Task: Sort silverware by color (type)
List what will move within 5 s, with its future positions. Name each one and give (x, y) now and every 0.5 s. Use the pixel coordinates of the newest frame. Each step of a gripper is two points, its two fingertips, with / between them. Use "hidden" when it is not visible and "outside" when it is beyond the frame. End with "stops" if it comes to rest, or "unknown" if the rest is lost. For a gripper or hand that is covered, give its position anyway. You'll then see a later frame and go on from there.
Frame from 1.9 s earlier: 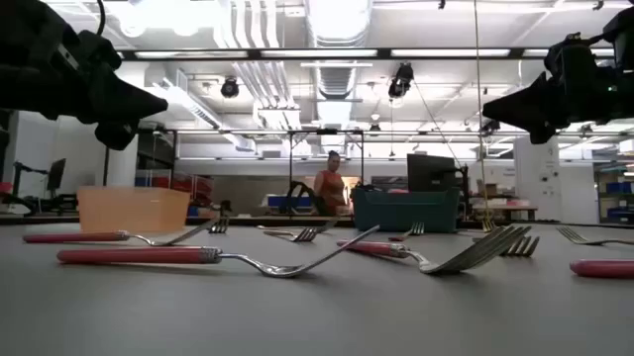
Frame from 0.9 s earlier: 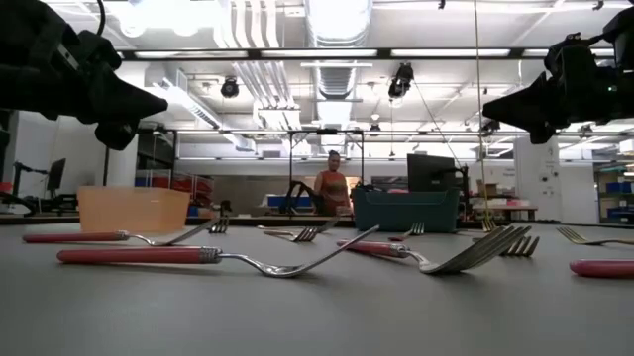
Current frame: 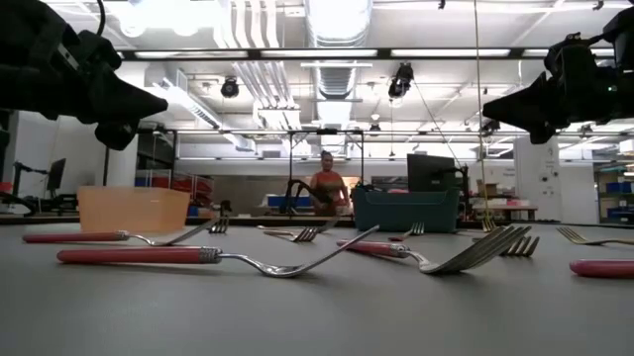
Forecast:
robot's left gripper: (166, 108)/(166, 108) (166, 108)/(166, 108) (166, 108)/(166, 108) (166, 108)/(166, 108) (166, 108)/(166, 108) (166, 108)/(166, 108) (166, 108)/(166, 108) (166, 108)/(166, 108) (168, 94)/(168, 94) (158, 15)/(158, 15) outside
robot's right gripper: (483, 126)/(483, 129) (483, 127)/(483, 129) (483, 127)/(483, 129) (483, 125)/(483, 129) (480, 103)/(479, 108) (480, 90)/(479, 94) (481, 95)/(482, 100) (480, 85)/(480, 90) (485, 59)/(482, 67) (467, 73)/(466, 80) (448, 72)/(447, 80)

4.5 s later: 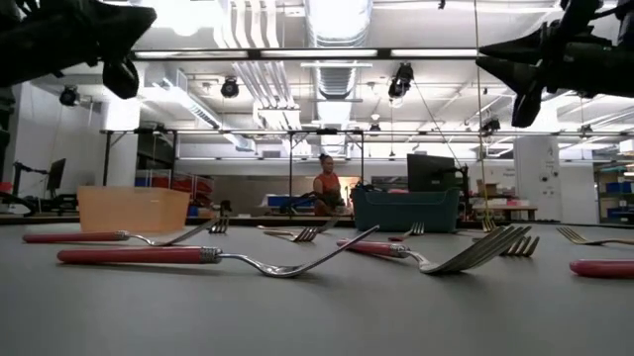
robot's left gripper: (158, 15)/(158, 15) outside outside (208, 15)/(208, 15) (209, 32)/(209, 32) (209, 36)/(209, 36) (210, 37)/(210, 37) (211, 39)/(211, 39) (212, 39)/(212, 39) (219, 41)/(219, 41) (223, 52)/(223, 52)
robot's right gripper: (467, 73)/(466, 80) (448, 72)/(447, 80) (404, 99)/(407, 104) (398, 92)/(403, 95) (401, 125)/(408, 127) (393, 171)/(415, 172) (388, 186)/(421, 183) (380, 207)/(412, 204) (391, 229)/(422, 224) (393, 240)/(424, 236) (395, 245)/(403, 244)

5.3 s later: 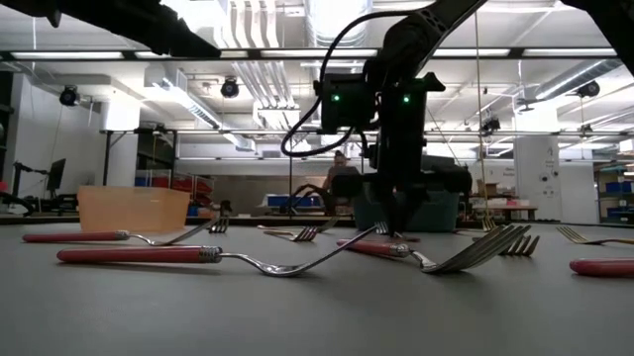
pink-handled silver fork: (397, 234) (387, 198) (377, 161) (371, 136) (384, 161) (396, 184) (404, 197) (406, 203) hidden hidden hidden
robot's right gripper: (397, 243)/(398, 243) (385, 204)/(385, 204) (369, 148)/(369, 148) (378, 134)/(378, 134) (386, 154)/(386, 154) (392, 185)/(392, 185) (402, 197)/(402, 197) (403, 206)/(403, 206) stops

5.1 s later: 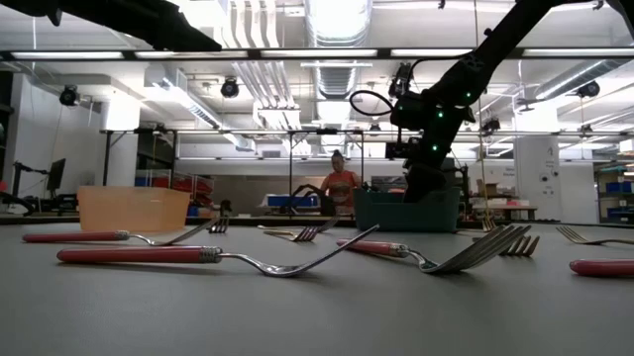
robot's left gripper: (220, 50)/(220, 50) (220, 50)/(220, 50) (219, 58)/(219, 58) (216, 75)/(216, 75) (236, 79)/(236, 79) (215, 111)/(215, 111) (178, 130)/(178, 130) (152, 146)/(152, 146) (145, 149)/(145, 149) (126, 147)/(126, 147) (117, 149)/(117, 149)
robot's right gripper: (403, 210)/(403, 210) (396, 201)/(397, 200) (378, 158)/(378, 158) (362, 139)/(362, 139) (366, 97)/(366, 97) (375, 83)/(375, 83) (371, 70)/(371, 70) (372, 75)/(372, 75) (371, 68)/(371, 68) stops

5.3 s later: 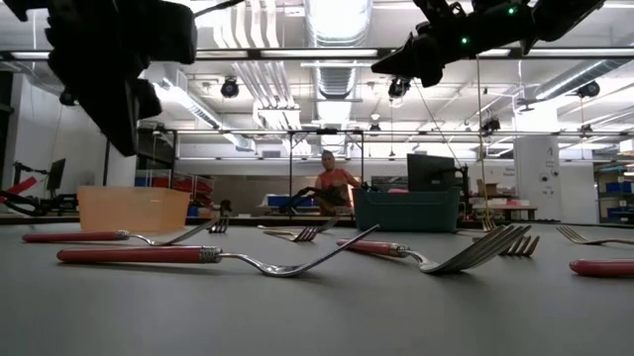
pink-handled silver fork: (118, 236) (118, 236) (118, 236) (118, 236) (118, 236) (118, 236) (118, 236) (117, 236) (115, 236) (127, 205) (147, 153)
robot's left gripper: (132, 153)/(132, 153) (130, 162)/(130, 162) (141, 165)/(134, 164) (116, 195)/(104, 199) (104, 219)/(90, 226) (109, 215)/(95, 220) (138, 202)/(127, 205) (124, 229)/(110, 232) (120, 237)/(110, 240) (118, 238)/(116, 238) (144, 192)/(142, 193)

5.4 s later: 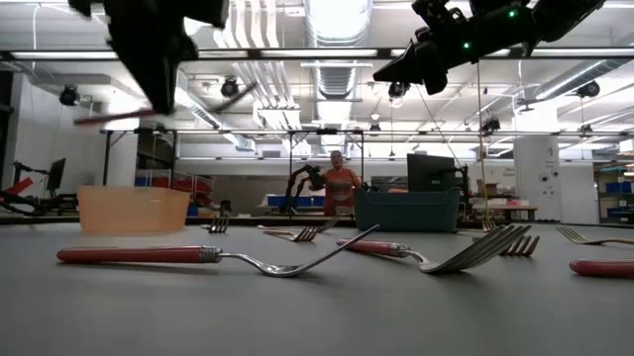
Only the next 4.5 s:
robot's left gripper: (166, 108)/(165, 108) (92, 35)/(89, 33) outside outside outside outside outside outside outside outside

